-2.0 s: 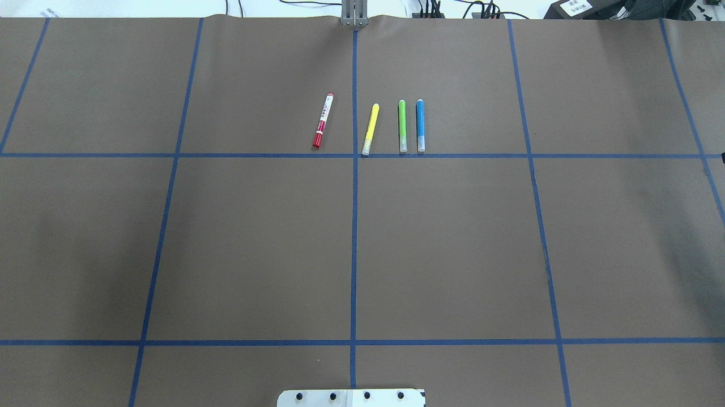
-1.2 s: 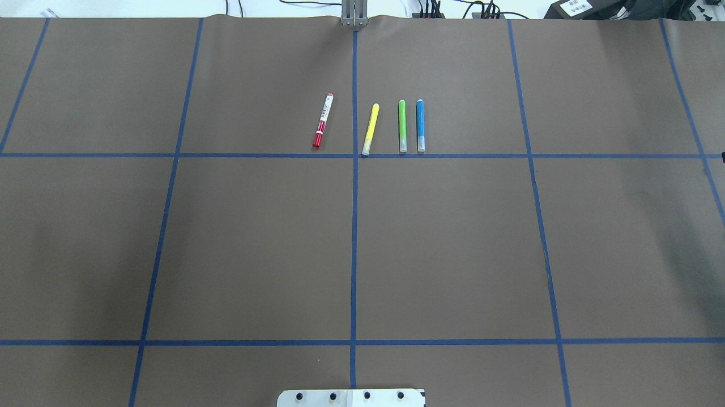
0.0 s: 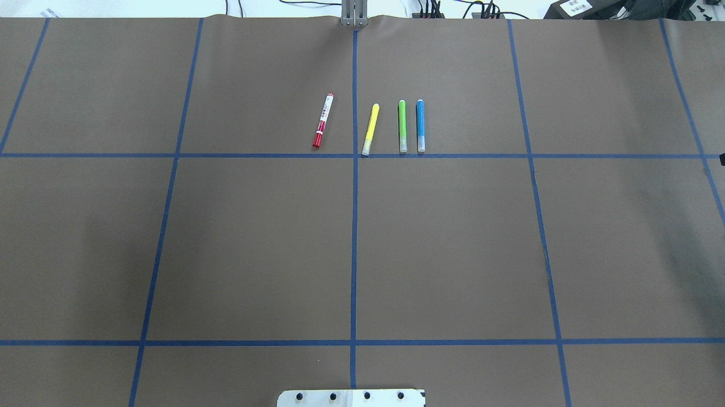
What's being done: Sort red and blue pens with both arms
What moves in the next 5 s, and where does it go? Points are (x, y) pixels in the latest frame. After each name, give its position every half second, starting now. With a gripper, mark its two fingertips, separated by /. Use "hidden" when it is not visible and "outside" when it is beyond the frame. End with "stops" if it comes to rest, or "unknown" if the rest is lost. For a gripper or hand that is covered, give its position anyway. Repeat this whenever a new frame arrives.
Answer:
robot's left gripper: outside (11, 127)/(48, 140) (133, 129)/(172, 138) (236, 135)/(275, 143) (284, 127)/(321, 136) (296, 124)/(328, 131) (303, 125)/(329, 132) (308, 129)/(329, 135) (307, 131)/(328, 137) (309, 134)/(328, 140) (311, 136)/(326, 140)
robot's right gripper: (723, 162)/outside (700, 170)/outside (681, 171)/(722, 173) (671, 177)/(711, 177) (675, 175)/(717, 174) (675, 175)/(717, 174) (676, 177)/(718, 175) stops

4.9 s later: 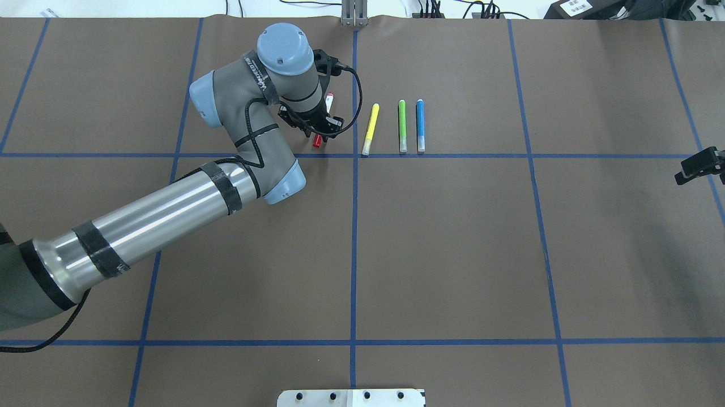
red and white marker: (323, 121) (324, 121) (326, 117) (305, 122) (252, 121) (171, 110) (72, 102) hidden hidden hidden hidden
robot's left gripper: (310, 135)/(327, 140) (311, 137)/(325, 141) (317, 135)/(324, 136) (311, 139)/(318, 139) (252, 149)/(259, 149) (172, 132)/(180, 131) (66, 122)/(74, 123) outside outside outside outside

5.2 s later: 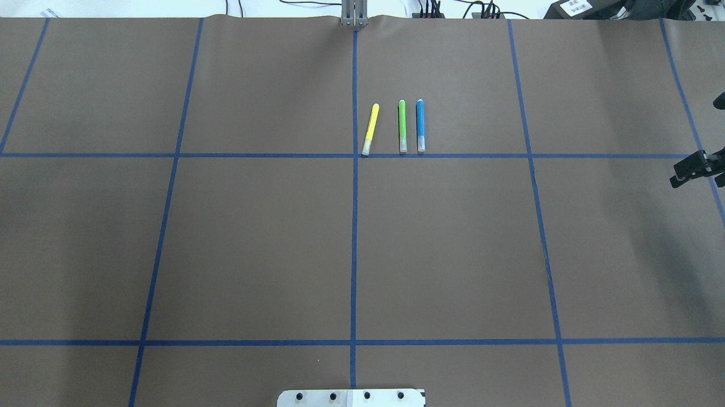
robot's right gripper: (674, 184)/(716, 183) (665, 181)/(706, 180) (656, 174)/(697, 172) (652, 171)/(692, 169) (649, 171)/(688, 169) (647, 171)/(686, 170) (646, 171)/(685, 170) (644, 169)/(683, 168) (643, 168)/(682, 166) (621, 160)/(660, 158) (540, 152)/(579, 150)

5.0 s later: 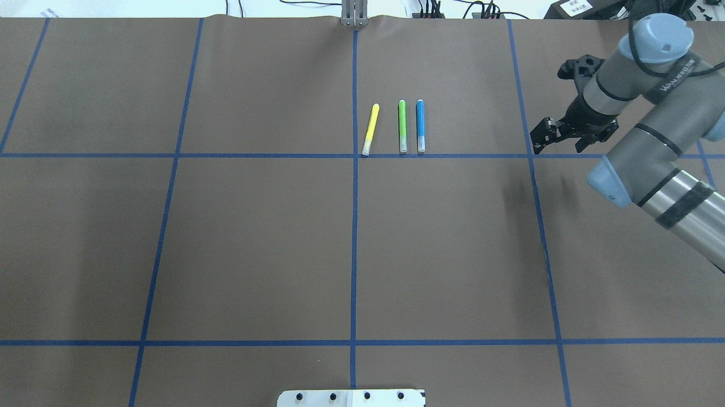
blue pen: (420, 125) (420, 125) (420, 125) (420, 125) (421, 126) (425, 126) (440, 113) (497, 103) (597, 107) (700, 133) hidden
robot's right gripper: (537, 151)/(575, 150) (462, 140)/(501, 143) (433, 146)/(470, 151) (419, 144)/(452, 148) (410, 144)/(439, 148) (420, 147)/(426, 148) (427, 137)/(434, 138) (486, 124)/(493, 126) (597, 128)/(604, 130) (707, 158)/(715, 158) outside

